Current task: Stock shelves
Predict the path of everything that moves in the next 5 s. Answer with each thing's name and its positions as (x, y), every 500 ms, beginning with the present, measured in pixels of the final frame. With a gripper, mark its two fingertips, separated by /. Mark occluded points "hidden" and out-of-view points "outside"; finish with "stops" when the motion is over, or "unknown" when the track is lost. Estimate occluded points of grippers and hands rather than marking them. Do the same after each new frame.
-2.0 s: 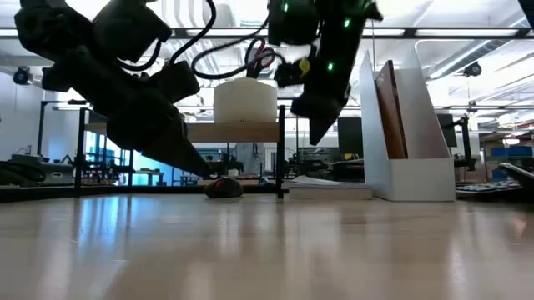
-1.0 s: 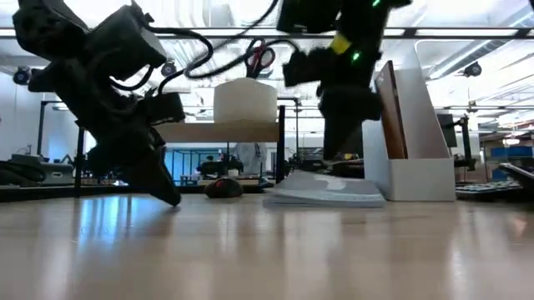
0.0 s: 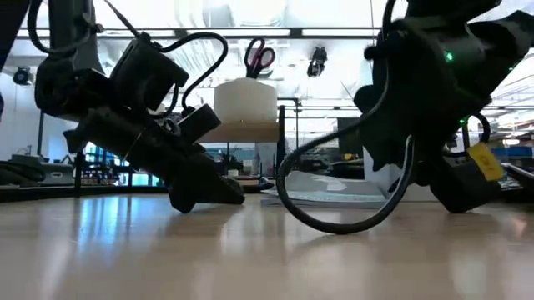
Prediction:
gray booklet: (324, 190) (312, 190) (311, 190) (307, 189) (305, 182) (307, 163) (320, 127) (344, 78) (367, 29) (382, 10) (383, 35)
right gripper: (374, 170)/(388, 192) (344, 163)/(357, 185) (334, 158)/(345, 178) (343, 169)/(359, 191) (341, 169)/(353, 185) (333, 153)/(336, 162) (330, 137)/(333, 144) outside outside outside outside

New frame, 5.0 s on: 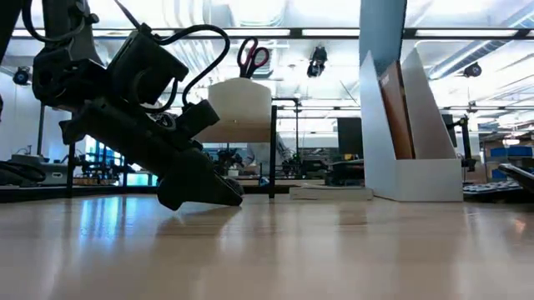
gray booklet: (383, 35) (391, 63) (399, 90) (406, 115) (406, 128) (396, 130) stops
left gripper: (239, 203)/(241, 200) (239, 203)/(241, 200) (239, 203)/(241, 200) (239, 203)/(241, 200) (239, 203)/(241, 200) (239, 203)/(241, 200) (239, 203)/(241, 200) (239, 203)/(241, 200) (210, 200)/(214, 197) (195, 193)/(199, 189) (180, 186)/(184, 182)
right gripper: outside outside outside (403, 86)/(409, 87) (405, 95)/(412, 97) (383, 64)/(402, 69) (360, 22)/(375, 36) (302, 51)/(315, 59) (288, 98)/(295, 99) (301, 128)/(307, 128) (315, 157)/(320, 158)

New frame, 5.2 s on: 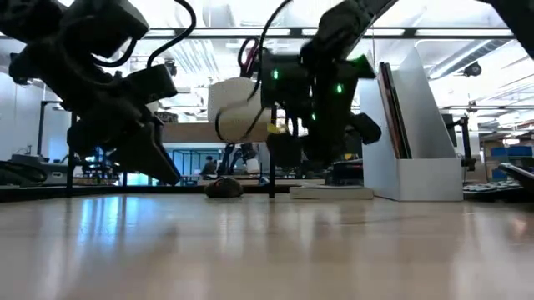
black paperback book: (330, 193) (323, 194) (304, 199) (303, 200) (299, 191) (295, 171) (309, 165) (322, 148) (358, 82) (416, 36) (443, 16)
left gripper: (174, 183)/(179, 179) (179, 181)/(183, 177) (181, 179)/(184, 175) (210, 192)/(214, 188) (237, 201)/(241, 197) (258, 203)/(259, 200) (258, 203)/(259, 200) (250, 203)/(253, 200) (223, 203)/(226, 200) (221, 204)/(223, 201) (219, 204)/(221, 201)
right gripper: (320, 169)/(325, 169) (309, 187)/(313, 187) (284, 184)/(289, 184) (339, 176)/(347, 190) (352, 173)/(363, 195) (311, 168)/(321, 191) (313, 141)/(321, 165) (328, 121)/(336, 136) (330, 37)/(338, 46) outside outside

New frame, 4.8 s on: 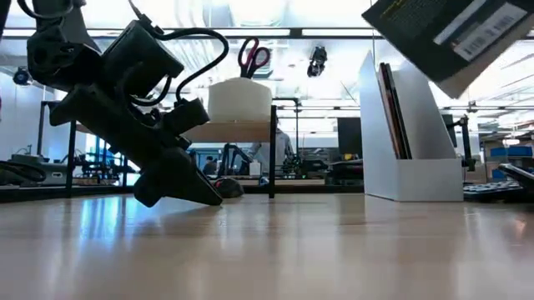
gray booklet: (396, 130) (396, 130) (399, 130) (396, 130) (388, 130) (393, 130) (377, 129) stops
black paperback book: (451, 8) (433, 28) (412, 51) (405, 83) (406, 119) (415, 129) (398, 129) stops
white file holder: (407, 133) (407, 133) (407, 133) (402, 133) (394, 133) (396, 133) (391, 133) stops
brown notebook: (391, 129) (391, 129) (393, 129) (389, 129) (380, 129) (385, 129) (371, 129) stops
right gripper: outside outside (381, 25)/(390, 30) (383, 47)/(395, 51) (386, 83)/(404, 85) (394, 90)/(414, 90) (367, 69)/(390, 65) (366, 38)/(383, 37) (405, 52)/(418, 54) (453, 113)/(460, 113) (466, 136)/(482, 137)

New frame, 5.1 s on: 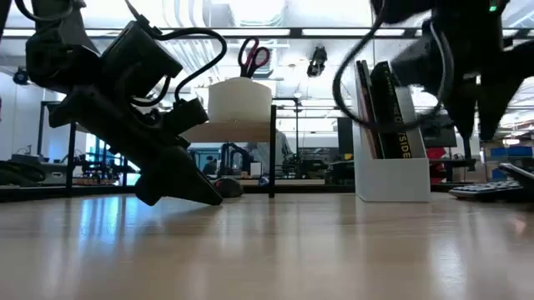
gray booklet: (375, 129) (375, 129) (375, 129) (375, 129) (375, 129) (373, 129) (368, 130) (364, 130) (358, 131) (350, 131) (349, 132)
black paperback book: (394, 129) (394, 129) (394, 129) (394, 129) (394, 129) (390, 130) (384, 130) (377, 131) (371, 131) (364, 132) (364, 133)
calculator: (529, 177) (529, 177) (529, 177) (529, 170) (506, 147) (469, 124) (431, 103) (393, 82) (379, 94) (383, 128) (384, 146)
white file holder: (390, 133) (390, 133) (390, 133) (390, 133) (390, 133) (388, 133) (385, 133) (382, 133) (377, 133) (370, 133) (369, 133)
brown notebook: (369, 129) (369, 129) (369, 129) (369, 129) (369, 129) (367, 129) (363, 130) (359, 130) (353, 131) (346, 131) (345, 132)
left gripper: (219, 204)/(221, 201) (219, 204)/(221, 201) (219, 204)/(221, 201) (219, 204)/(221, 201) (219, 204)/(221, 201) (220, 203)/(222, 200) (222, 202)/(223, 199) (223, 201)/(225, 197) (226, 198)/(227, 195) (229, 196)/(230, 193) (229, 195)/(231, 193)
right gripper: (466, 139)/(486, 141) (498, 167)/(531, 165) (513, 178)/(532, 172) (514, 169)/(527, 164) (486, 114)/(498, 110) (453, 74)/(462, 72) (421, 57)/(430, 57) (390, 40)/(398, 41) (379, 53)/(385, 55) (381, 85)/(387, 88) (382, 88)/(394, 96)

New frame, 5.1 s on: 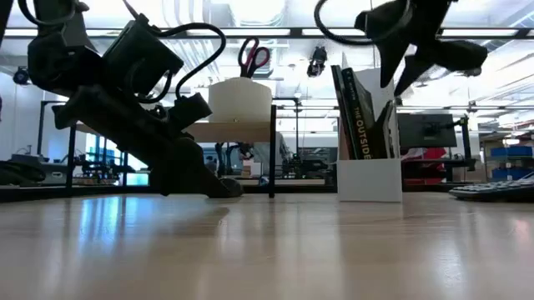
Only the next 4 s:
left gripper: (229, 195)/(231, 193) (226, 199)/(228, 196) (222, 203)/(224, 200) stops
right gripper: (382, 88)/(395, 96) (389, 83)/(401, 88) (395, 79)/(406, 80) (396, 83)/(405, 84) (395, 92)/(401, 92) (386, 102)/(391, 102) (385, 101)/(390, 101) (385, 100)/(390, 100) (375, 100)/(380, 100)

